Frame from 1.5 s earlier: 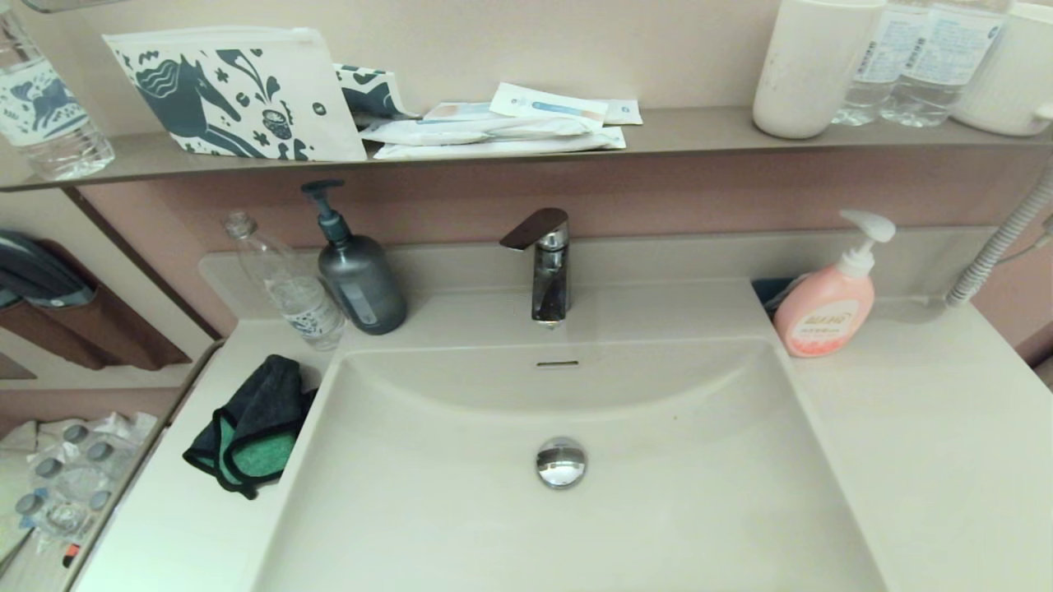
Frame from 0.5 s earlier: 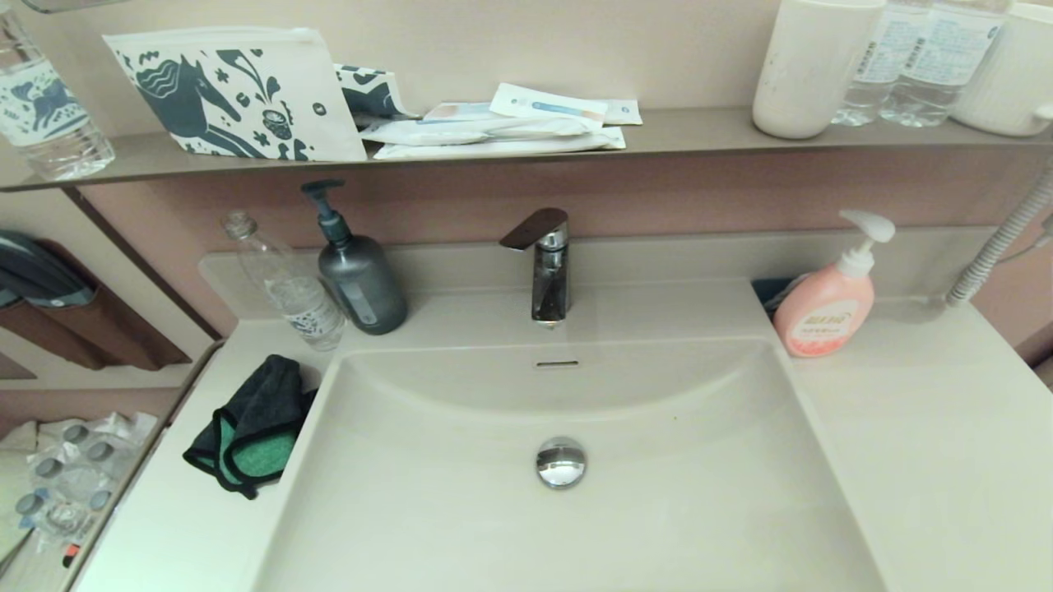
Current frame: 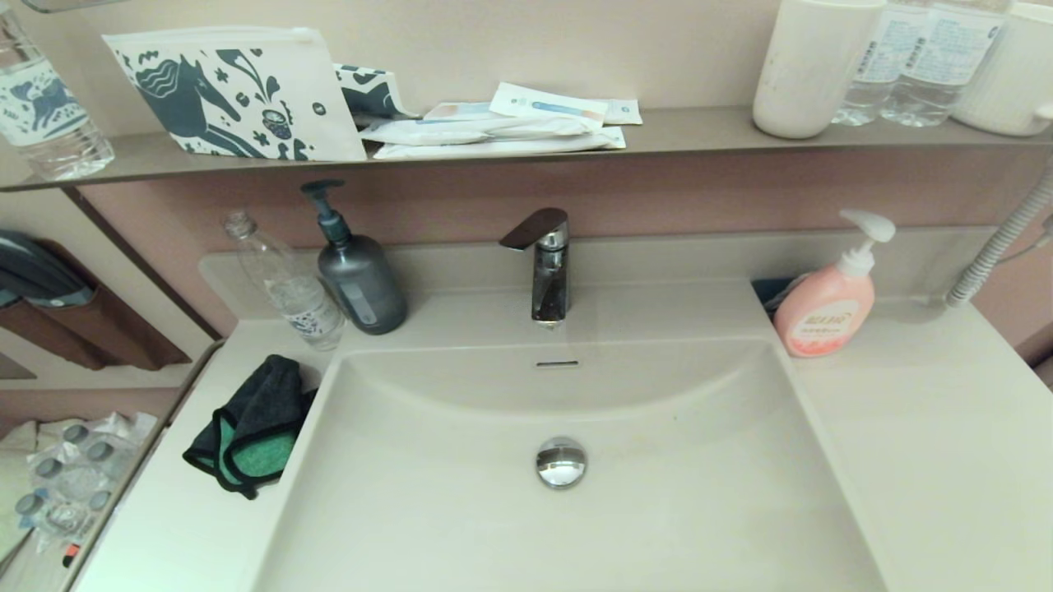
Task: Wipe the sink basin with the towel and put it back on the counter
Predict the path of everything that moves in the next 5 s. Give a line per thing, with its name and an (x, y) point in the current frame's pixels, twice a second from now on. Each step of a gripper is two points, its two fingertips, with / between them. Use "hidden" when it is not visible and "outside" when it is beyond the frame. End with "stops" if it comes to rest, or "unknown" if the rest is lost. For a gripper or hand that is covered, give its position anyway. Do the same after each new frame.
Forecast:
robot's right gripper: outside (924, 369)/(925, 368) (659, 290)/(660, 290) (568, 278)/(570, 278) (521, 265)/(522, 264) (501, 253)/(503, 252) (510, 229)/(512, 229) (511, 212)/(512, 212) (513, 199)/(514, 199) (519, 172)/(521, 172) (521, 173)/(522, 173)

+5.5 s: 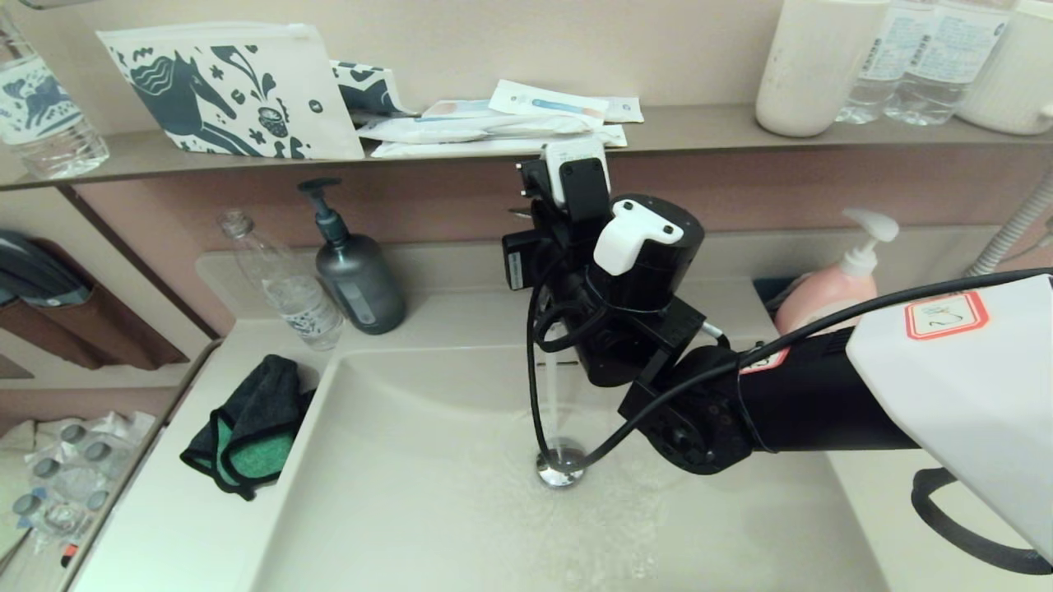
robot's right gripper: (522, 197)/(524, 197) (521, 234)/(522, 233) (528, 257)/(530, 257) (600, 299)/(602, 298) (828, 309)/(830, 308) outside outside outside outside outside outside

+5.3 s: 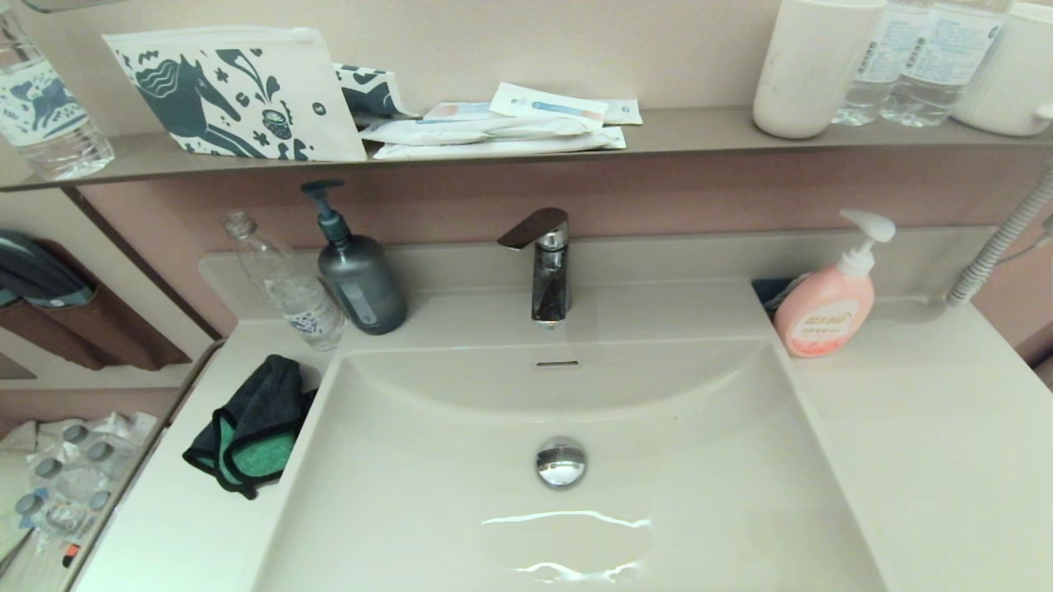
robot's left gripper: outside outside outside outside outside outside outside (77, 548)/(80, 548) (171, 511)/(173, 511) (233, 475)/(234, 475) (230, 430)/(244, 432)

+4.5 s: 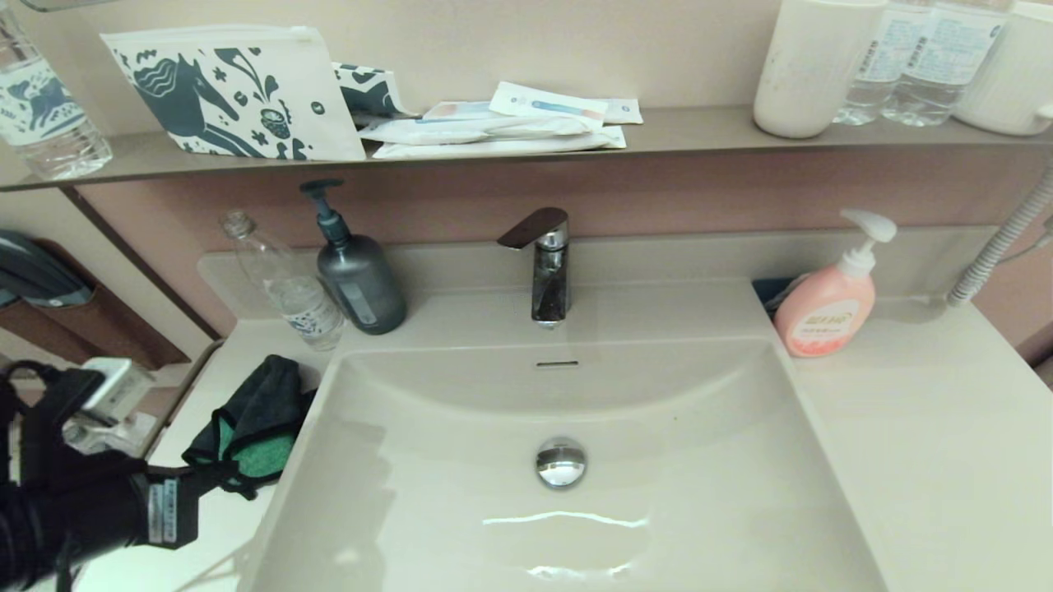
dark grey and green towel: (252, 428) (252, 428) (252, 428) (252, 428) (252, 428) (251, 428) (242, 429) (215, 448) (175, 490) (197, 499) (287, 492)
robot's left gripper: (234, 470)/(236, 470) (228, 430)/(247, 433) (206, 408)/(262, 418) (207, 406)/(273, 419) (220, 401)/(286, 418) (231, 406)/(272, 416) (237, 406)/(239, 407) (192, 425)/(195, 425) (130, 462)/(133, 461) (137, 475)/(141, 474) (229, 458)/(233, 458)

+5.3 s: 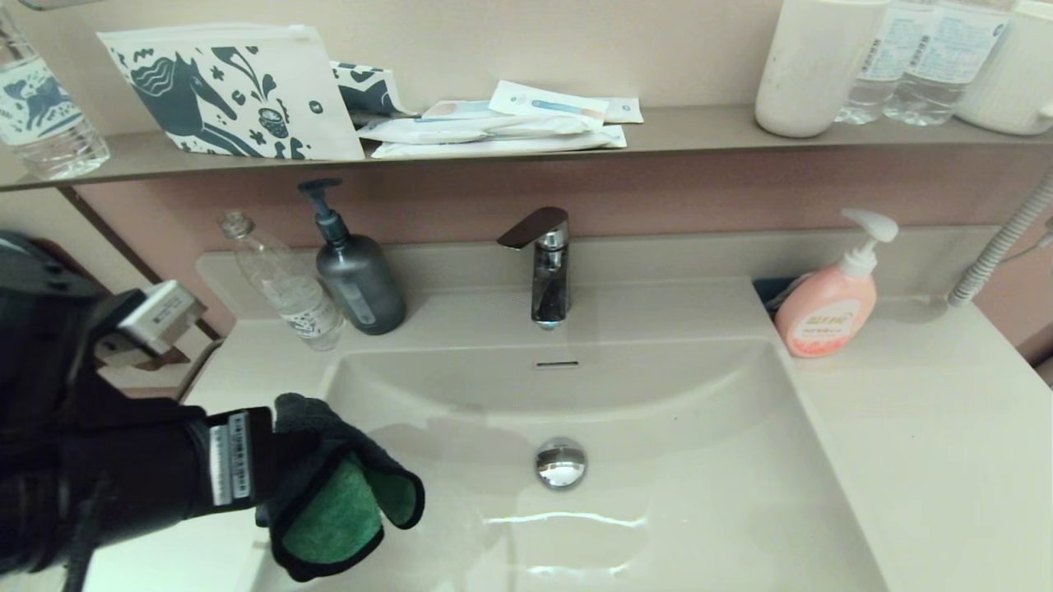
dark grey and green towel: (334, 488) (413, 492) (508, 488) (556, 525) (621, 557) (666, 576) hidden hidden hidden (616, 542) (558, 524)
robot's left gripper: (307, 444)/(310, 444) (396, 447)/(399, 446) (473, 446)/(477, 445) (552, 482)/(556, 482) (625, 495)/(628, 494) (679, 516)/(683, 516) (684, 543)/(687, 543) (685, 550)/(688, 550) (644, 555)/(647, 555) (589, 560)/(592, 560) (526, 563)/(529, 563)

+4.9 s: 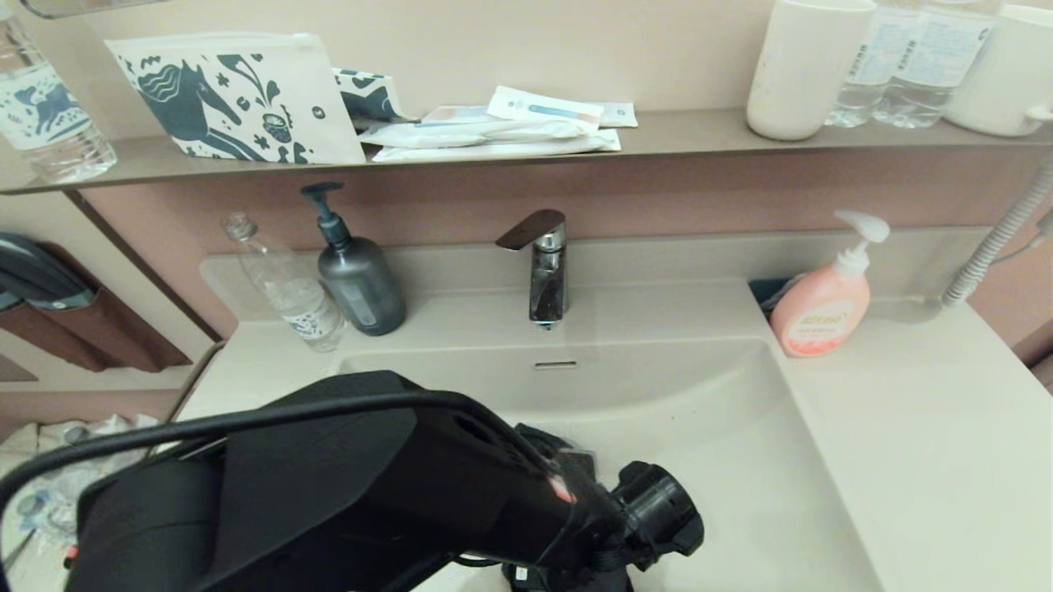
dark grey and green towel: (569, 529) (528, 508) (529, 495) (576, 508) (606, 524) (579, 515) (550, 504) (529, 479) (535, 460) (543, 453) (553, 449)
robot's left gripper: (545, 565)/(547, 565) (486, 543)/(489, 543) (540, 507)/(542, 508) (608, 522)/(611, 522) (649, 519)/(652, 519) (610, 542)/(613, 542) (536, 550)/(538, 550) (493, 493)/(495, 493) (503, 459)/(505, 459) (525, 441)/(527, 441) (552, 427)/(555, 427)

